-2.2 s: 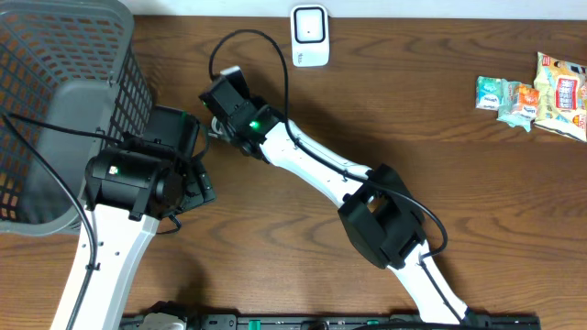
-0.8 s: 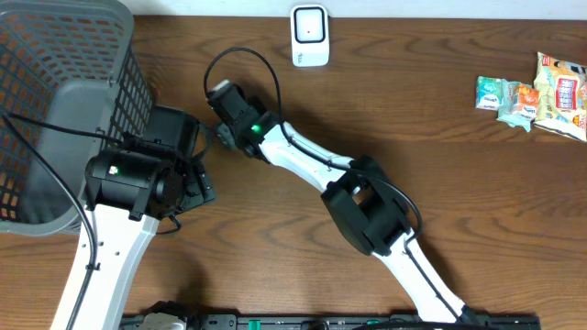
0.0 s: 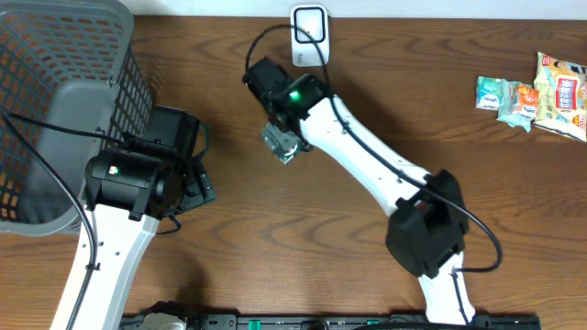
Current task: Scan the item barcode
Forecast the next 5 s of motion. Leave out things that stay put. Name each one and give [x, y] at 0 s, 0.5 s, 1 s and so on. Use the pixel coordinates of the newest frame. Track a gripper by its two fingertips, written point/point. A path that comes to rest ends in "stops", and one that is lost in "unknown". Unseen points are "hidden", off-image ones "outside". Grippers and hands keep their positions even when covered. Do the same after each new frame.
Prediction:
small dark green box with round white label: [282, 143] [284, 147] [290, 148] [304, 151] [321, 152] [321, 152] [334, 149] [338, 148] [338, 148] [344, 147] [350, 145]
robot's right gripper: [278, 139]/[314, 111] [251, 130]/[257, 125] [273, 146]/[273, 146] [320, 154]/[320, 154] [294, 140]/[294, 140] [299, 156]/[299, 156] [319, 153]/[319, 153] [315, 130]/[315, 130] [314, 141]/[314, 141] [327, 137]/[327, 137] [339, 130]/[339, 130]

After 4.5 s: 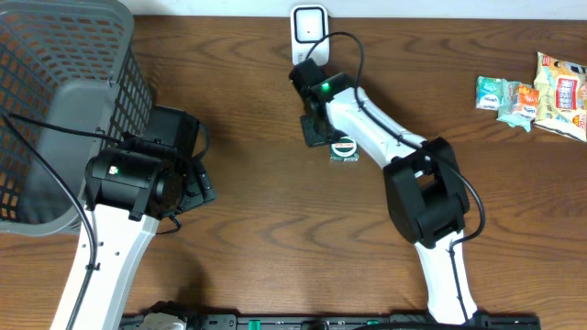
robot's right gripper: [327, 137]/[327, 137] [339, 130]/[339, 130] [351, 112]/[355, 113] [346, 108]/[383, 124] [348, 120]/[385, 140] [338, 132]/[375, 144] [338, 143]/[373, 156] [340, 142]/[368, 153] [341, 143]/[368, 153] stops

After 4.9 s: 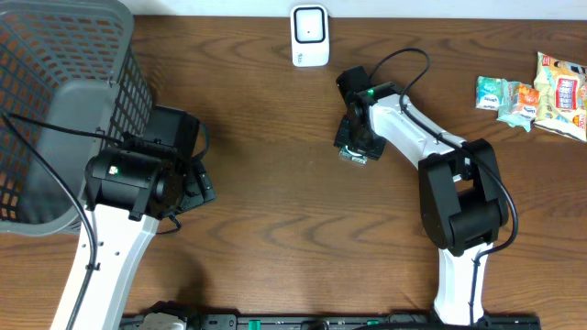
small dark green box with round white label: [355, 148] [352, 152] [349, 156] [353, 158] [354, 159] [350, 159] [346, 159] [333, 151] [322, 131] [312, 110] [311, 101]
robot's right gripper: [345, 145]/[366, 153] [339, 147]/[362, 157] [339, 149]/[360, 163] [340, 152]/[367, 164] [339, 155]/[366, 163] [342, 156]/[364, 162] [332, 156]/[354, 164] [320, 143]/[336, 156] [303, 111]/[310, 130] [307, 97]/[311, 120] [306, 78]/[309, 103]

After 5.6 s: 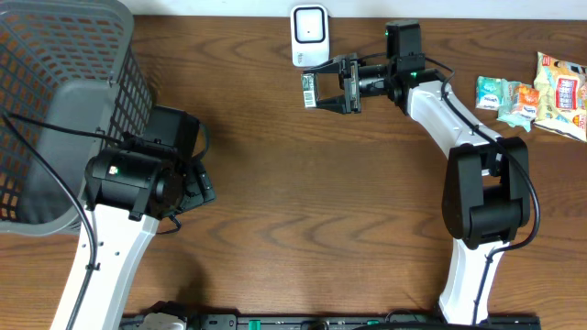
small dark green box with round white label: [310, 90] [310, 90] [310, 90] [311, 91] [322, 122] [338, 138] stops
robot's right gripper: [306, 75]/[309, 100] [306, 75]/[309, 100] [306, 74]/[309, 100] [306, 75]/[309, 99] [311, 116]/[325, 134] [326, 135]/[349, 143] [322, 137]/[352, 141] [325, 123]/[362, 133] [324, 121]/[361, 131] [326, 130]/[357, 138] [322, 138]/[352, 144]

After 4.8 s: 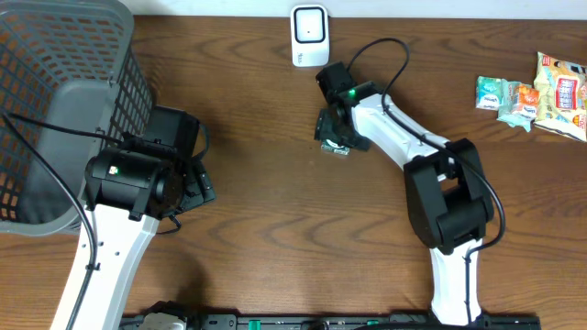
small dark green box with round white label: [336, 140] [336, 140] [336, 140] [335, 135] [332, 101] [329, 59] [326, 17] hidden hidden [382, 56] [389, 54]
robot's right gripper: [325, 136]/[355, 143] [325, 139]/[351, 144] [325, 136]/[349, 139] [325, 133]/[346, 136] [316, 101]/[339, 103] [306, 56]/[329, 55] [314, 1]/[338, 2] [303, 8]/[325, 8] [303, 8]/[325, 8] outside [489, 35]/[515, 47]

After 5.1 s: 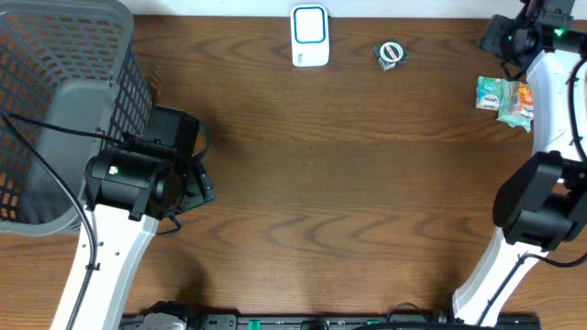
small dark green box with round white label: [391, 54] hidden hidden hidden hidden [400, 59] hidden hidden [401, 60] [413, 67] hidden
robot's right gripper: [481, 33]/[506, 44] [380, 44]/[415, 45] [371, 56]/[405, 48] [383, 57]/[406, 51] [400, 71]/[417, 67] [389, 57]/[428, 48] [389, 58]/[424, 49] [389, 67]/[415, 60] [397, 71]/[414, 67] [410, 76]/[428, 74] [498, 69]/[521, 72]

